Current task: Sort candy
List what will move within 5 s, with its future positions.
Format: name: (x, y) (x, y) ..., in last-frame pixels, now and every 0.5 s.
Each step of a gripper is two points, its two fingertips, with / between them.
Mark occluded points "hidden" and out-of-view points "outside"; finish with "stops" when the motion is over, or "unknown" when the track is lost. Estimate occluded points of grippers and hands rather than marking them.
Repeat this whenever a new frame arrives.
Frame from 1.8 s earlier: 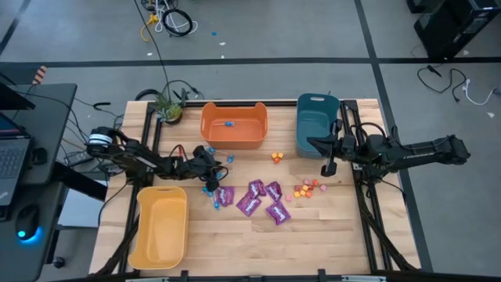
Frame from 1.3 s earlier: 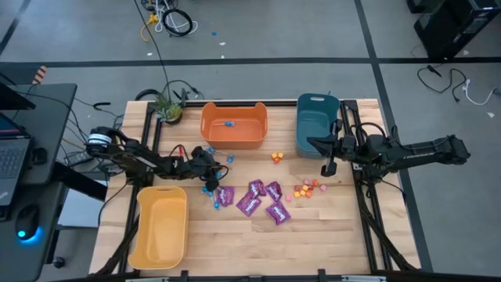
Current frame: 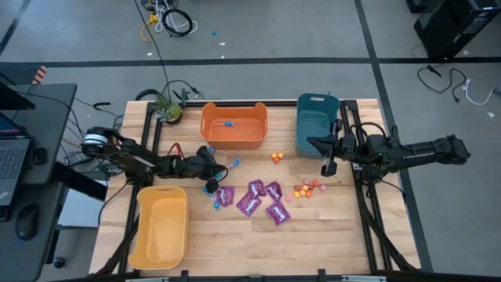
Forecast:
blue lollipop: (231, 165) (233, 157) (229, 139) (225, 129) (223, 127) (221, 126) (218, 127) (214, 130) (218, 136) stops
robot's left gripper: (226, 168)/(226, 168) (228, 163)/(228, 163) (224, 143)/(224, 143) (224, 137)/(224, 137) (220, 134)/(220, 134) (214, 132)/(214, 132) (210, 132)/(210, 132) (209, 133)/(209, 134) (208, 133)/(209, 134) (211, 137)/(212, 138) (217, 150)/(217, 152)

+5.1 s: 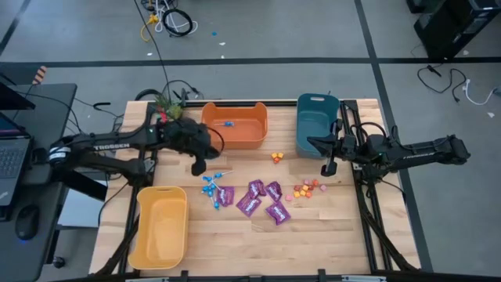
robot's left gripper: (219, 154)/(219, 156) (224, 170)/(224, 172) (227, 174)/(227, 176) (225, 172)/(225, 175) (223, 173)/(224, 175) (224, 173)/(224, 175) (224, 173)/(224, 175) (224, 171)/(225, 177) stops

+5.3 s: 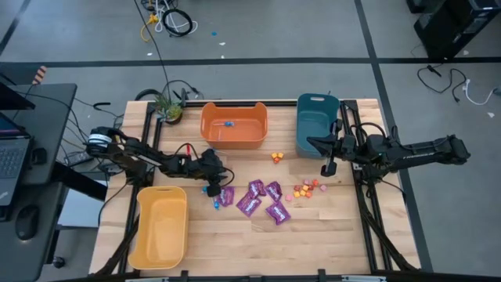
blue lollipop: (223, 174) (223, 174) (223, 174) (224, 172) (227, 167) (226, 158) (223, 144) (220, 129) (217, 127) stops
robot's left gripper: (227, 172)/(228, 177) (227, 174)/(227, 175) (228, 174)/(228, 174) (229, 173)/(229, 173) (230, 168)/(230, 168) (228, 159)/(228, 159) (225, 148)/(225, 148) (219, 122)/(219, 122) (212, 111)/(212, 111) (215, 114)/(215, 114) (216, 116)/(216, 116)

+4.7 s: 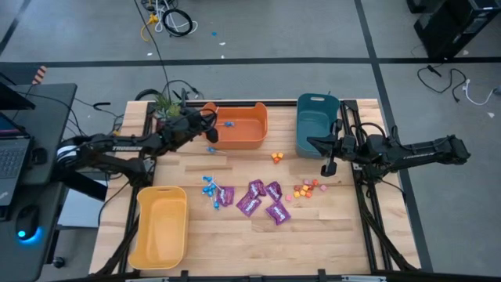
blue lollipop: (214, 125) (214, 128) (213, 128) (213, 128) (213, 128) (213, 128) (213, 128) (213, 128) (213, 128) (219, 129) (223, 130)
robot's left gripper: (216, 114)/(216, 114) (216, 116)/(216, 116) (216, 116)/(216, 116) (215, 117)/(215, 117) (215, 118)/(215, 118) (214, 117)/(215, 118) (214, 117)/(215, 118) (214, 117)/(215, 118) (214, 117)/(215, 118) (213, 117)/(216, 119) (221, 120)/(223, 122)

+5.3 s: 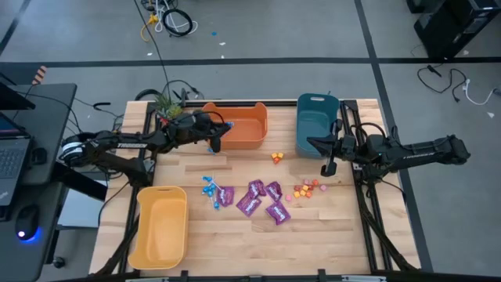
robot's left gripper: (229, 125)/(231, 128) (237, 143)/(237, 147) (225, 168)/(225, 172) (213, 156)/(215, 159) (211, 153)/(212, 157) (211, 154)/(212, 158) (211, 151)/(212, 155) (213, 153)/(214, 157) (213, 152)/(214, 155) (213, 151)/(214, 155) (216, 159)/(216, 163)

